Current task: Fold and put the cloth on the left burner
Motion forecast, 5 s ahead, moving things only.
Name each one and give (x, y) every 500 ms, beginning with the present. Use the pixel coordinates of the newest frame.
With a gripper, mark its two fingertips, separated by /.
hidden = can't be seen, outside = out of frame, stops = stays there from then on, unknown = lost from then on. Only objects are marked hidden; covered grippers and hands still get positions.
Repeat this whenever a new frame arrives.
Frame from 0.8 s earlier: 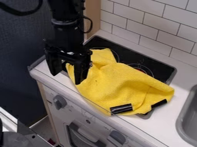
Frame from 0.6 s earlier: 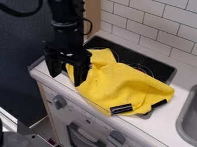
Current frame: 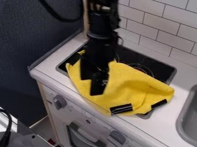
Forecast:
yellow cloth: (116, 84) (116, 84) (116, 84) (116, 84) (116, 83) (116, 84) (118, 88) (120, 88) (128, 74) (127, 60) (118, 51)
black robot gripper: (86, 79)/(96, 95) (106, 90)/(115, 110) (113, 95)/(123, 116) (115, 98)/(123, 114) (118, 101)/(123, 111) (120, 104)/(124, 109) (121, 103)/(124, 108) (123, 98)/(126, 102) (131, 70)/(133, 74) (128, 44)/(129, 49) (113, 29)/(115, 33)

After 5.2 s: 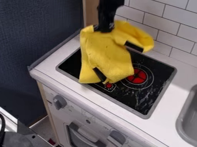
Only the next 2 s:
yellow cloth: (112, 50) (107, 60) (106, 61) (104, 61) (104, 62)
black robot gripper: (104, 28)/(106, 32) (97, 45)/(98, 49) (94, 43)/(97, 51) (91, 37)/(98, 47) (100, 43)/(108, 50)

